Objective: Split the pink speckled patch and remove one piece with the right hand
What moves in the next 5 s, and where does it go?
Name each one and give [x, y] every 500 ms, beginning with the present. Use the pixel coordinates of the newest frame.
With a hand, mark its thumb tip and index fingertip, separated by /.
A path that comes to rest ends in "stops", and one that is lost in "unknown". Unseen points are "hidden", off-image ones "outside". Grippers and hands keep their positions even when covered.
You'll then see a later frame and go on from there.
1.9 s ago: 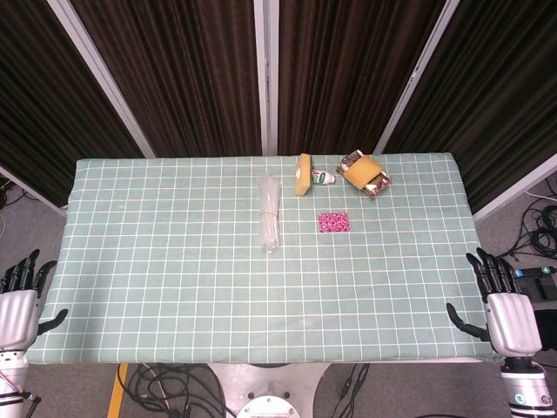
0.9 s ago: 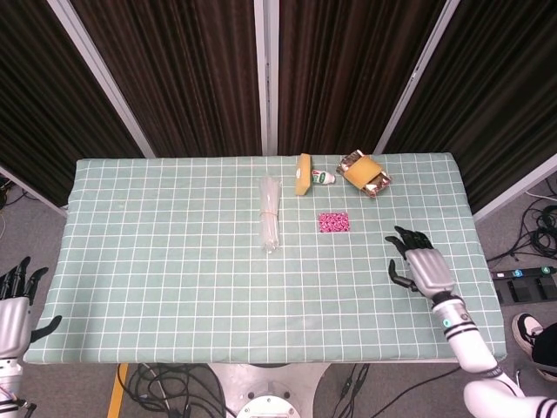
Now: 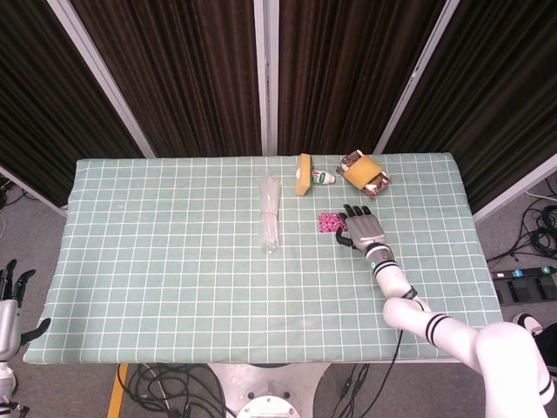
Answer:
pink speckled card: [334, 222] [333, 223] [336, 230] [339, 236] [341, 239] [342, 243] [342, 252] stops
pink speckled card: [334, 222] [334, 222] [335, 225] [335, 226] [335, 226] [335, 226] [335, 226] [335, 226] [338, 226] [352, 227] [366, 228]
right robot hand: [340, 228]/[339, 214] [331, 229]/[331, 214] [333, 236]/[332, 222] [340, 242]/[338, 227] [347, 244]/[346, 229] [343, 249]/[342, 234] [346, 253]/[343, 238] [341, 244]/[338, 230] [332, 240]/[330, 226] [343, 240]/[343, 227] [357, 239]/[358, 225]

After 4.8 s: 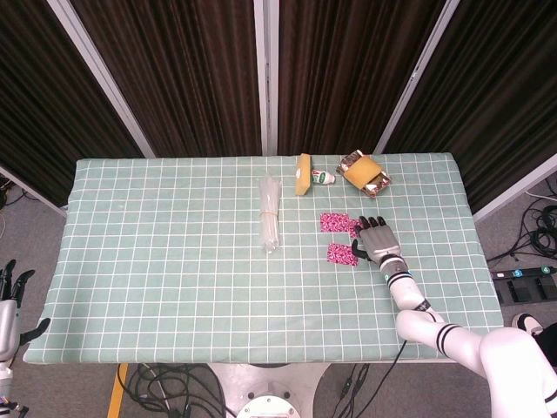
pink speckled card: [335, 223] [335, 223] [335, 223] [335, 223] [335, 223] [335, 223] [334, 224] [333, 224] [346, 249] [345, 252] [342, 253]
left robot hand: [49, 319]/[34, 271] [50, 319]/[35, 270] [49, 320]/[34, 272] [44, 322]/[29, 274] [42, 324]/[25, 276] [40, 326]/[24, 278] [41, 324]/[24, 277] [44, 322]/[27, 274] stops
right robot hand: [355, 240]/[356, 227] [360, 236]/[360, 222] [360, 239]/[352, 207] [346, 236]/[339, 209] [341, 234]/[335, 210] [339, 234]/[333, 211] [339, 235]/[333, 214] [338, 235]/[333, 214] [352, 260]/[349, 238] [349, 264]/[346, 242] [345, 265]/[343, 243]

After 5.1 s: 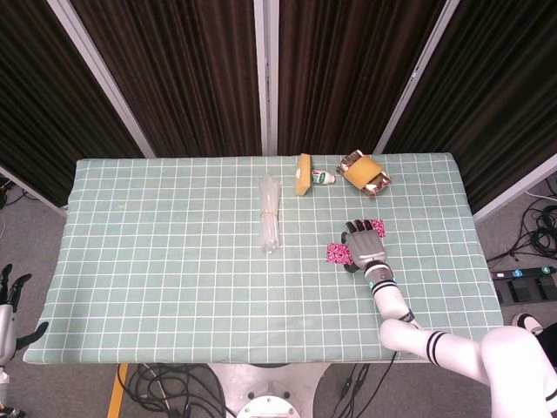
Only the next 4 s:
pink speckled card: [370, 228] [370, 228] [370, 227] [369, 227] [367, 226] [357, 235] [342, 253] stops
right robot hand: [345, 266]/[343, 243] [356, 254]/[356, 230] [366, 240]/[366, 217] [363, 237]/[363, 216] [361, 237]/[362, 215] [353, 247]/[354, 224] [342, 265]/[343, 242] [335, 264]/[334, 239] [369, 253]/[370, 213]

